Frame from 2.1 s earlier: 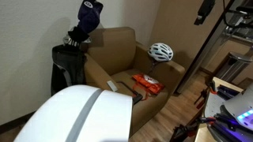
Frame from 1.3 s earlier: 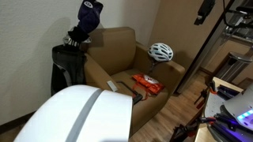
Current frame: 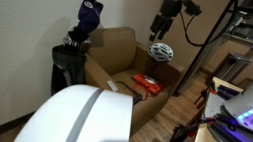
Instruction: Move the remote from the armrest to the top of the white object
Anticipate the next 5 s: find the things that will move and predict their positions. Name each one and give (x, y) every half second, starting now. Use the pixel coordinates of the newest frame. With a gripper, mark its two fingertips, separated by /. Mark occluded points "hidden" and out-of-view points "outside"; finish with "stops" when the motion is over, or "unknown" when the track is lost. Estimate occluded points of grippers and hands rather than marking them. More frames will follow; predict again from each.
gripper: (159, 40)/(151, 41) (154, 40)/(145, 40) (147, 56)/(136, 60) (137, 64)/(125, 70) (132, 70)/(119, 76) (126, 80)/(113, 86) (122, 84)/(109, 89) (120, 85)/(107, 89) (120, 86)/(107, 89) (117, 87)/(110, 89) (116, 87)/(111, 88)

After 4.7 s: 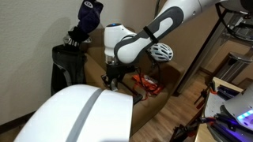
silver remote: (113, 86) (115, 84) (119, 77) (124, 73) (123, 68) (119, 64) (106, 59) (97, 50) (103, 43) (105, 41) (95, 48)
gripper: (116, 87)/(111, 89) (118, 86)/(113, 88) (122, 77)/(117, 79) (129, 72)/(124, 75) (125, 69)/(121, 73) (123, 62)/(120, 68) (117, 61)/(115, 68) (94, 43)/(90, 49) (114, 35)/(112, 42) (112, 37)/(112, 46) (92, 35)/(89, 44)

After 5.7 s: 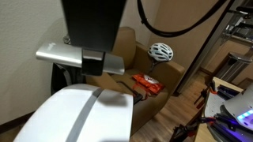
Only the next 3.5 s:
silver remote: (81, 59) (82, 72) hidden hidden hidden hidden hidden (93, 131)
gripper: (95, 56)/(92, 71) (97, 71)/(94, 89) (107, 110)/outside (108, 124)/outside (109, 105)/outside (95, 67)/(69, 132) (93, 36)/(67, 62) (118, 44)/(109, 70)

